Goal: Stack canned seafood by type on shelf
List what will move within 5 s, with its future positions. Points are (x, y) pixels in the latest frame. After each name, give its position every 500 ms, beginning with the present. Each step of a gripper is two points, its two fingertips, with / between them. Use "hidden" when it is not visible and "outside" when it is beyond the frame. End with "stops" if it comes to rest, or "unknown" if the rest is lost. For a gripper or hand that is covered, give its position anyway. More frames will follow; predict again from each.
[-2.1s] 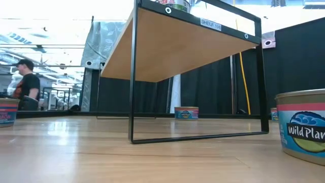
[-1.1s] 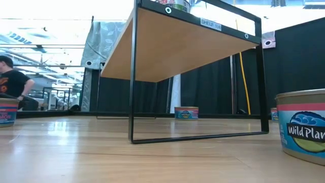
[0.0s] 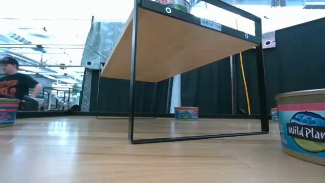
robot's left gripper: outside outside outside outside outside outside outside outside/(164, 3) outside outside outside
robot's right gripper: outside outside outside outside outside outside outside outside outside outside outside/(254, 8)

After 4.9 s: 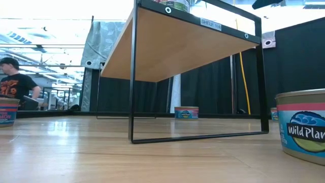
silver can with green label: hidden hidden hidden hidden hidden hidden hidden hidden hidden (303, 97) (286, 100)
robot's left gripper: outside outside outside outside (62, 11)/outside (65, 9)/outside stops
robot's right gripper: outside/(254, 8) (280, 12)/(266, 18) outside outside outside outside outside outside outside outside/(324, 62) (322, 50)/(321, 66)

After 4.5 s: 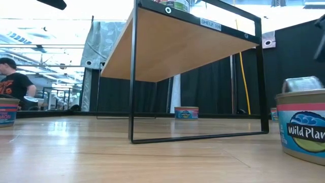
silver can with green label: (303, 97) (286, 100) (270, 104) (260, 107) (262, 107) (259, 107) (261, 96) (257, 39) (244, 1) hidden hidden
robot's right gripper: outside/(324, 62) (322, 50)/(321, 66) (270, 74)/(285, 77) (256, 89)/(274, 90) (249, 95)/(266, 95) (256, 99)/(265, 98) (264, 97)/(267, 93) (262, 30)/(260, 27) outside outside outside

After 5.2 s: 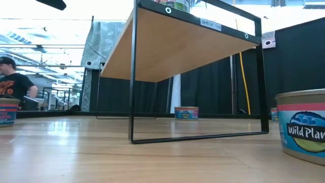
blue and pink salmon can: (2, 112) (2, 112) (2, 112) (2, 112) (2, 112) (2, 112) (2, 111) (1, 102) (0, 100) stops
robot's left gripper: (65, 8)/outside (63, 9)/outside (63, 9)/outside (11, 41)/outside outside outside outside outside outside outside outside

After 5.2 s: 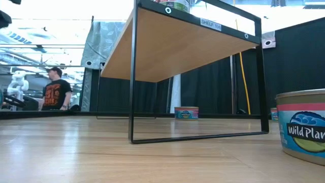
blue and pink salmon can: (0, 100) (0, 99) (4, 67) (28, 5) hidden hidden hidden hidden hidden hidden hidden

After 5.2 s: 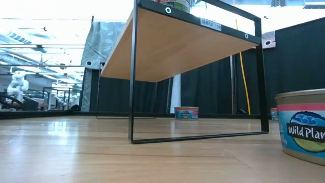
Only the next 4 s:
robot's right gripper: outside outside outside outside outside outside (206, 5)/outside (208, 12)/(193, 2) (212, 6)/outside

